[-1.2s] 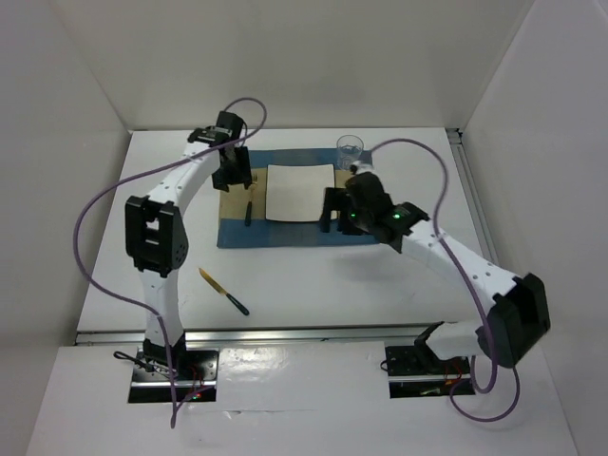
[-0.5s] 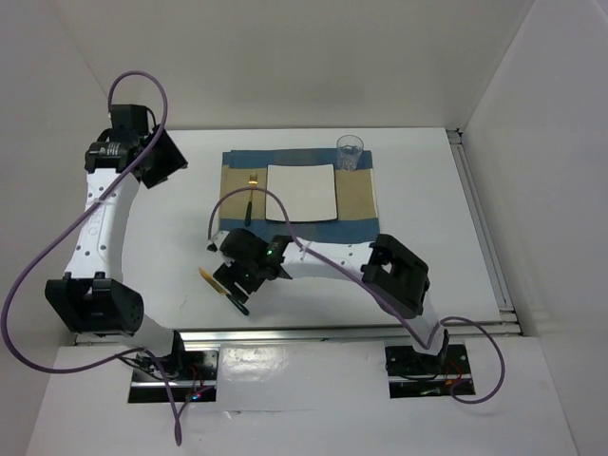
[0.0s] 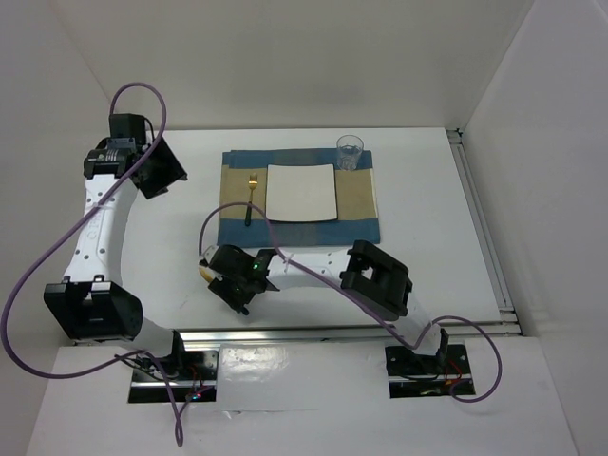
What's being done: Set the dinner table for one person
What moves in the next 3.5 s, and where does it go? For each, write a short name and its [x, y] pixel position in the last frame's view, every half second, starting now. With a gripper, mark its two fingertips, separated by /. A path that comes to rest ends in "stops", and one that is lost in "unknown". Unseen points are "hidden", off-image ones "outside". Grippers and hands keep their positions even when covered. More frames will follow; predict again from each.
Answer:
gold knife with dark green handle: [224, 292] [230, 274] [236, 255] [324, 212] [351, 207] [355, 199] stops
robot's right gripper: [233, 308]/[243, 294] [236, 298]/[239, 294] [243, 271]/[247, 267] [326, 224]/[331, 224] [353, 221]/[357, 222] [354, 210]/[358, 211] [352, 205]/[357, 205] [346, 205]/[361, 207]

